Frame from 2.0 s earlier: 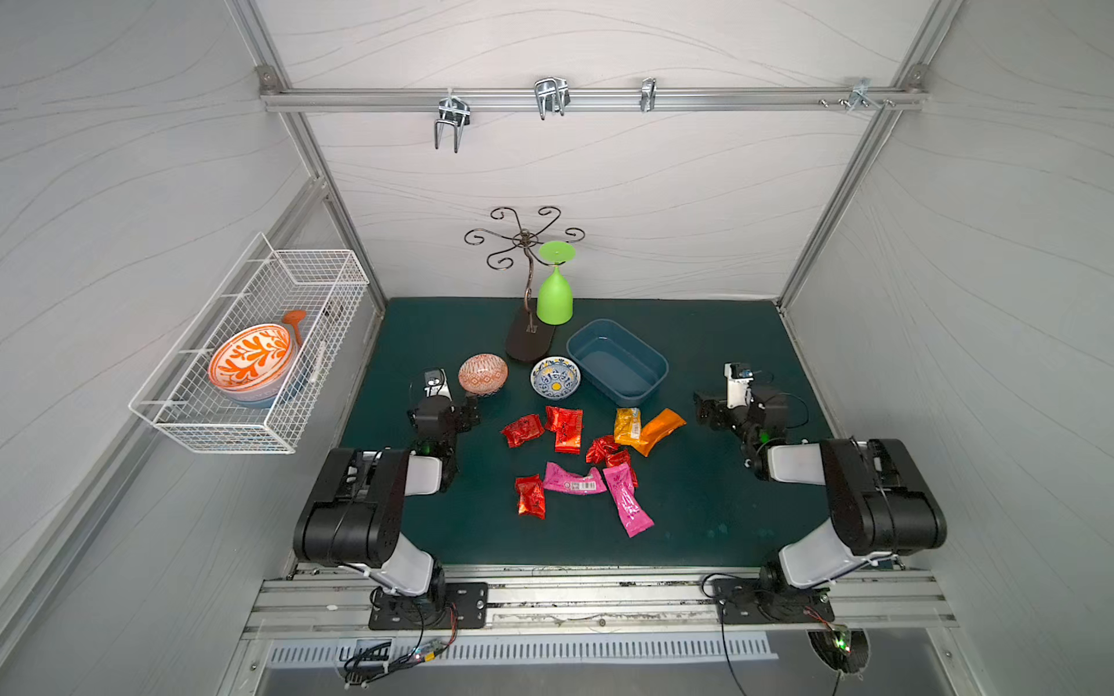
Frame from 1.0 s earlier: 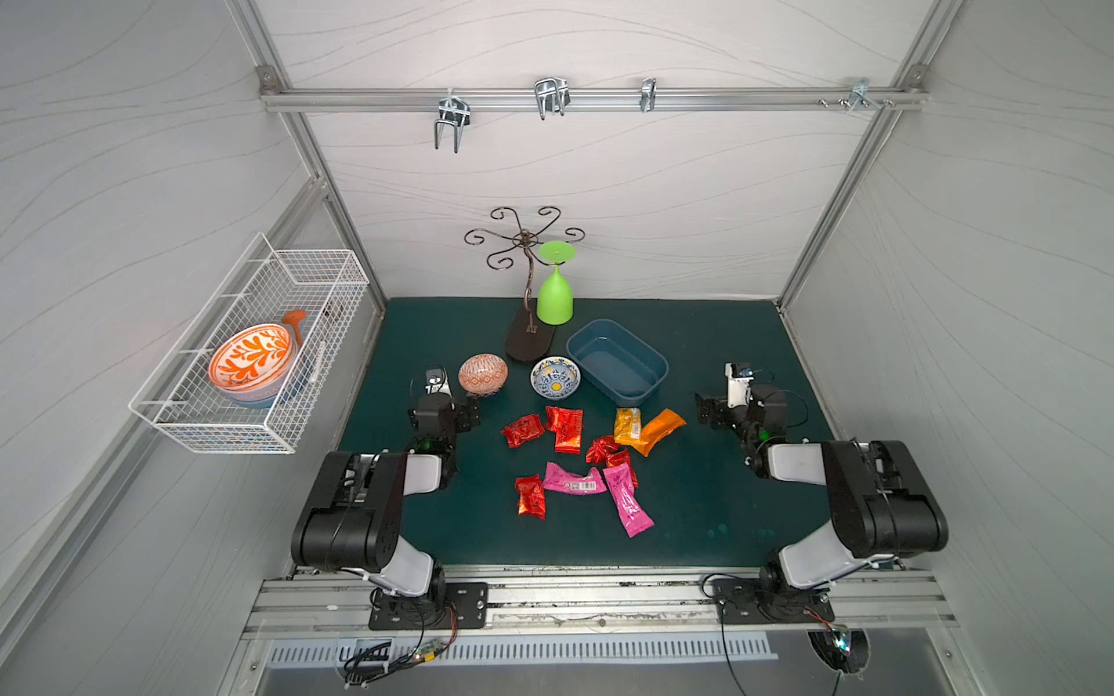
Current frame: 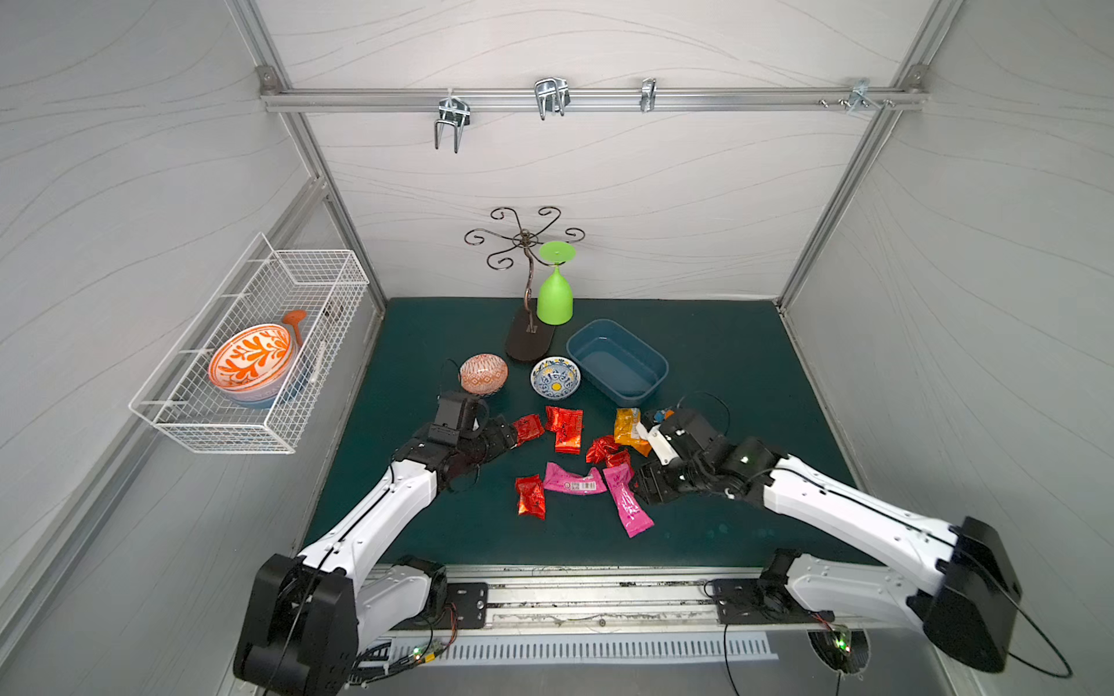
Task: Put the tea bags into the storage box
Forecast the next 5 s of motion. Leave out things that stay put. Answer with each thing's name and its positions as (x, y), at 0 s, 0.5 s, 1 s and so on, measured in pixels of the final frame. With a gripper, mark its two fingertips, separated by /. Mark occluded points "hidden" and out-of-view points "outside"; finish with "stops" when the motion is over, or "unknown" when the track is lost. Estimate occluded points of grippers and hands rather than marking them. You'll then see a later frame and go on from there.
pink tea bag with white lettering: (627, 499) (627, 499) (630, 500) (636, 486) (631, 425) (619, 372) (622, 374) (634, 397) stops
blue plastic storage box: (616, 362) (616, 362) (616, 362) (616, 362) (616, 362) (616, 362) (619, 366) (629, 378) stops
left gripper: (507, 419)/(517, 442) (507, 419)/(519, 442) (507, 419)/(517, 441) (509, 412)/(520, 435) (519, 412)/(529, 433) (520, 419)/(530, 441) (519, 421)/(529, 444) (520, 421)/(530, 443) (529, 415)/(537, 437) stops
right gripper: (635, 472)/(641, 498) (620, 470)/(627, 492) (617, 478)/(622, 487) (626, 468)/(632, 477) (626, 407)/(631, 416) (613, 357)/(618, 366) (612, 361)/(619, 371) (625, 378)/(634, 395) (658, 389)/(665, 408) (689, 418)/(694, 435) (674, 428)/(681, 445)

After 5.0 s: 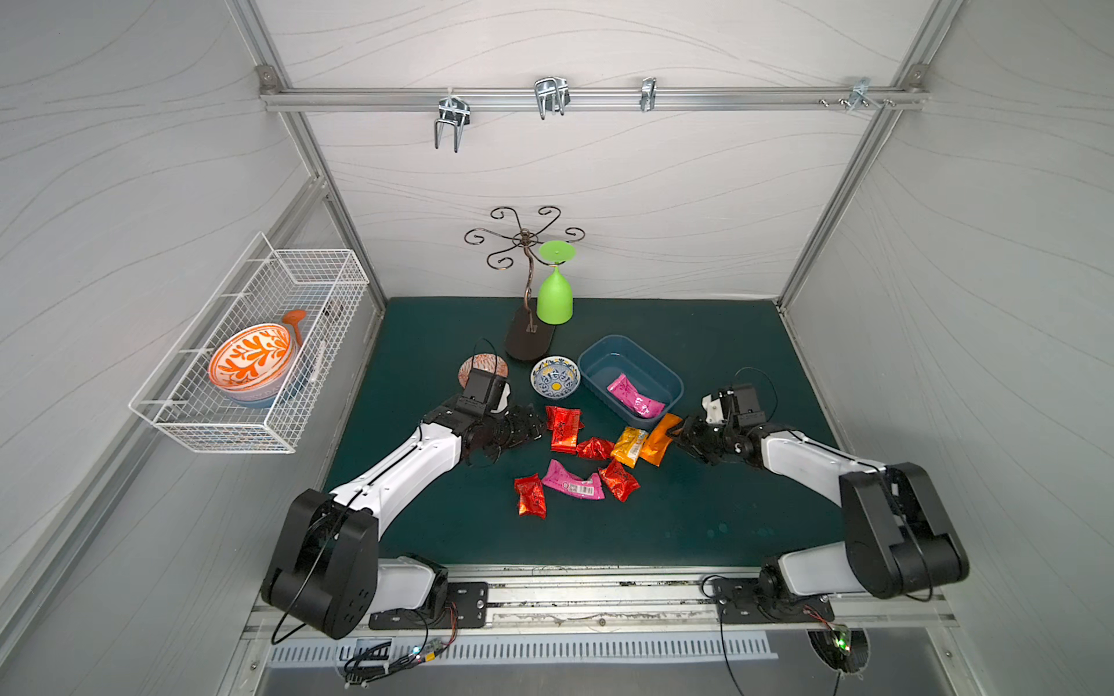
orange tea bag: (660, 438) (665, 438) (680, 427) (679, 388) (652, 355) (624, 369) (628, 398) (633, 408) stops
right gripper: (674, 428)/(681, 445) (676, 431)/(680, 439) (689, 422)/(692, 429) (686, 380)/(688, 389) (658, 347)/(660, 356) (626, 361)/(630, 370) (622, 392)/(629, 400) (626, 394)/(637, 410) (652, 438)/(654, 457) (645, 452)/(650, 469) (628, 456)/(632, 466)

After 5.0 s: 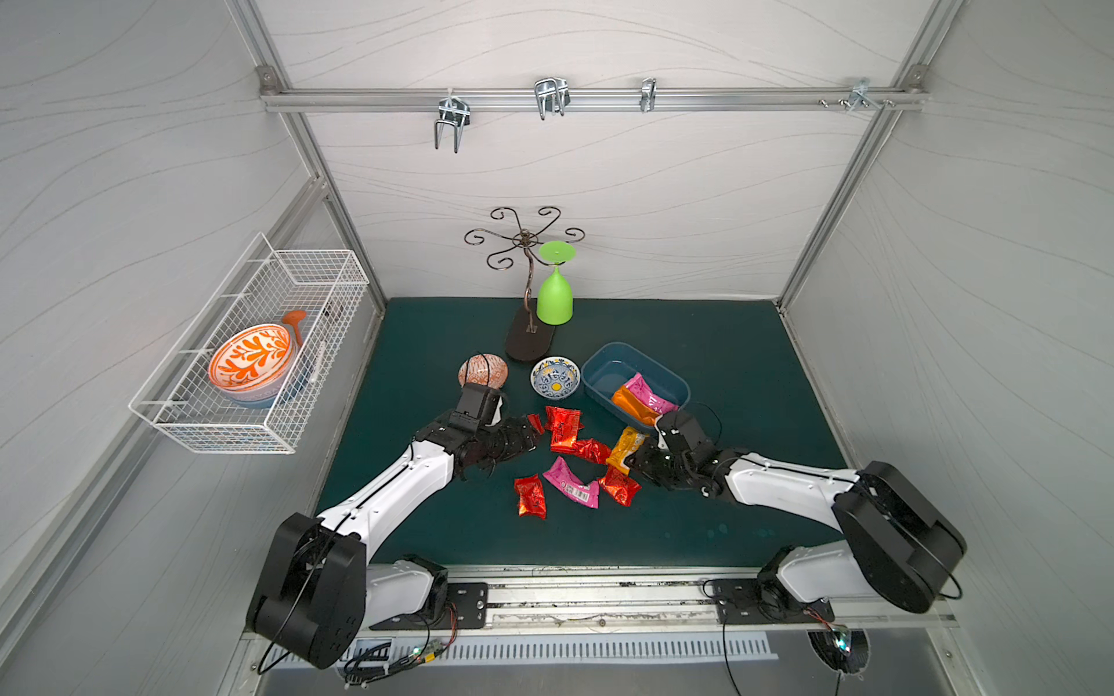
yellow tea bag: (625, 451) (623, 451) (621, 451) (639, 388) (635, 389) (635, 399) (638, 402) stops
right gripper: (628, 456)/(632, 466) (628, 459)/(631, 468) (627, 463)/(630, 470) (647, 402)/(650, 409) (647, 397)/(653, 404) (644, 406)/(651, 415) (638, 404)/(652, 420) (613, 485)/(630, 505) (590, 499)/(611, 520) (597, 503)/(607, 515) (604, 496)/(614, 505)

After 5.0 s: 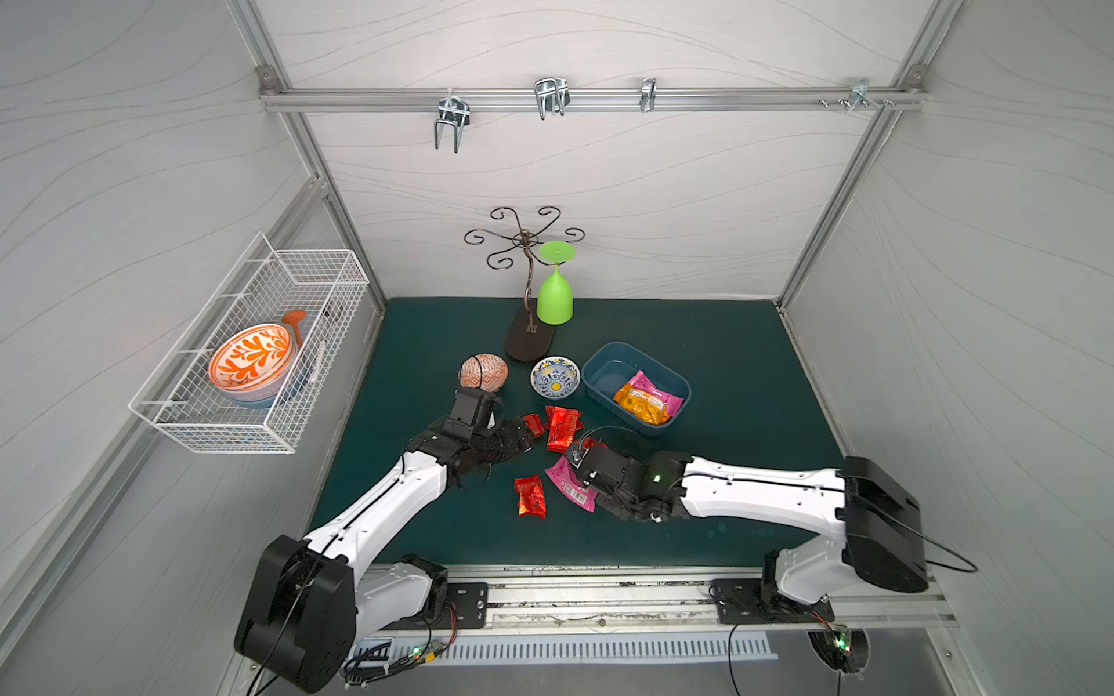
red foil tea bag: hidden (649, 419) (660, 378) stops
pink tea bag with white label: (571, 484) (571, 484) (571, 484) (571, 484) (571, 484) (571, 484) (571, 484) (571, 484) (573, 472) (587, 423) (617, 377)
right gripper: (601, 501)/(611, 510) (651, 426)/(658, 433) (663, 381)/(670, 386) (658, 379)/(670, 385) (630, 419)/(645, 433) (599, 455)/(617, 475) (562, 485)/(581, 505) (567, 489)/(581, 503) (572, 480)/(581, 489) (593, 431)/(601, 439) (620, 383)/(629, 392)

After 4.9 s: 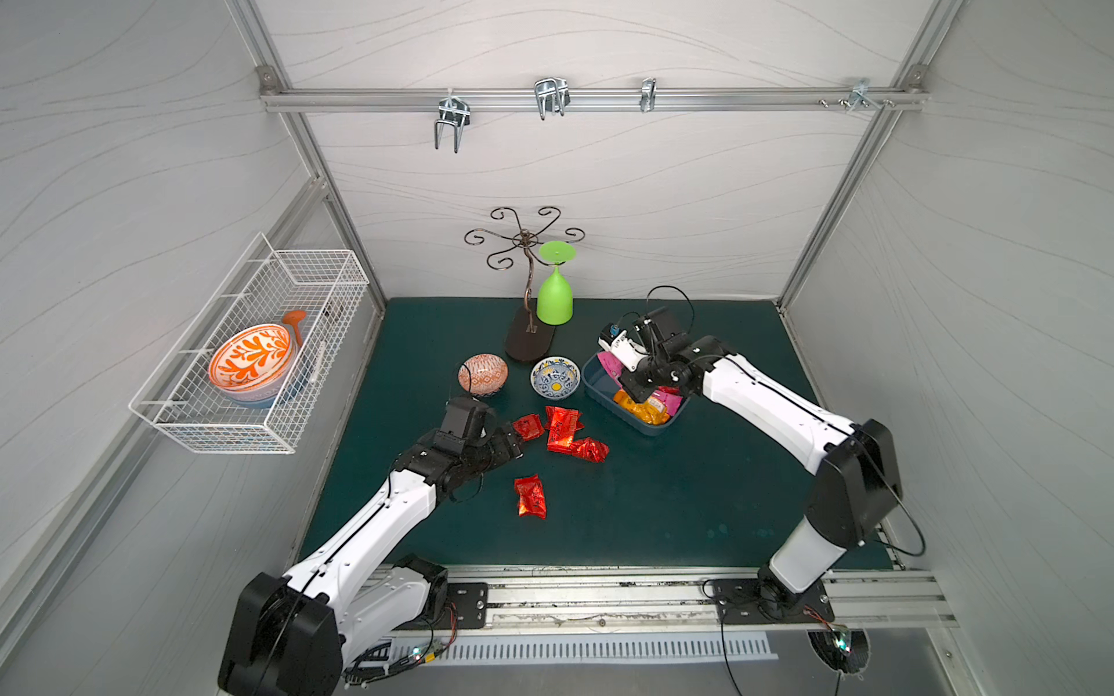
red foil tea bag: (588, 449) (588, 449) (588, 449) (588, 449) (588, 448) (589, 446) (605, 410) (625, 365) (622, 363) (616, 372) (614, 374)
left gripper: (510, 428)/(520, 451) (510, 428)/(520, 451) (512, 430)/(522, 452) (513, 430)/(524, 452) (512, 432)/(523, 455) (512, 433)/(522, 456) (513, 433)/(523, 456) (515, 432)/(525, 455) (518, 432)/(527, 455) (528, 421)/(534, 446) (546, 414)/(547, 439)
right gripper: (623, 381)/(630, 388) (609, 391)/(623, 407) (604, 407)/(620, 423) (588, 463)/(607, 480) (588, 457)/(603, 472) (591, 453)/(601, 463) (613, 418)/(621, 426) (632, 371)/(639, 378) (629, 365)/(638, 372) (624, 369)/(637, 381) (645, 364)/(652, 382)

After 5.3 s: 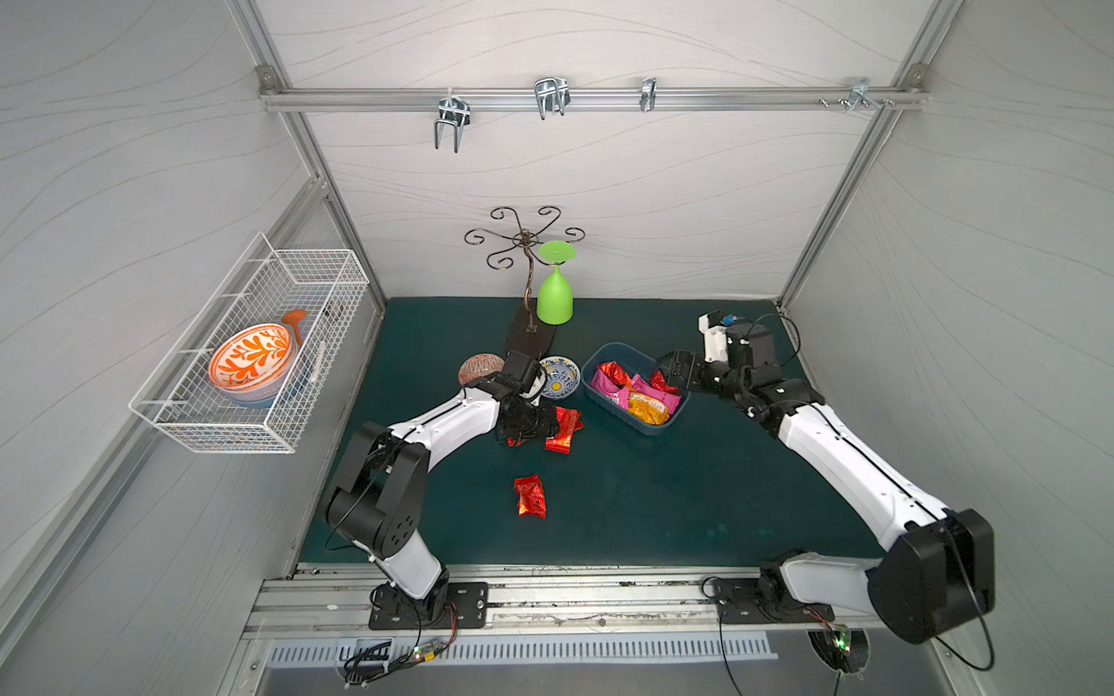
red foil tea bag: (562, 432) (564, 432) (566, 432) (577, 420) (602, 388) (624, 369) stops
left gripper: (557, 411)/(555, 435) (563, 415)/(561, 434) (563, 420)/(562, 433) (571, 414)/(570, 423) (595, 385)/(596, 394) (619, 367)/(621, 376) (617, 368)/(620, 382) (599, 374)/(601, 397) (512, 423)/(515, 440) (505, 427)/(508, 446) (515, 423)/(517, 440)
right gripper: (661, 360)/(663, 381) (669, 374)/(671, 395) (673, 384)/(675, 406) (678, 395)/(677, 416) (685, 402)/(682, 423) (690, 404)/(687, 425) (684, 402)/(681, 423) (672, 398)/(668, 419) stops

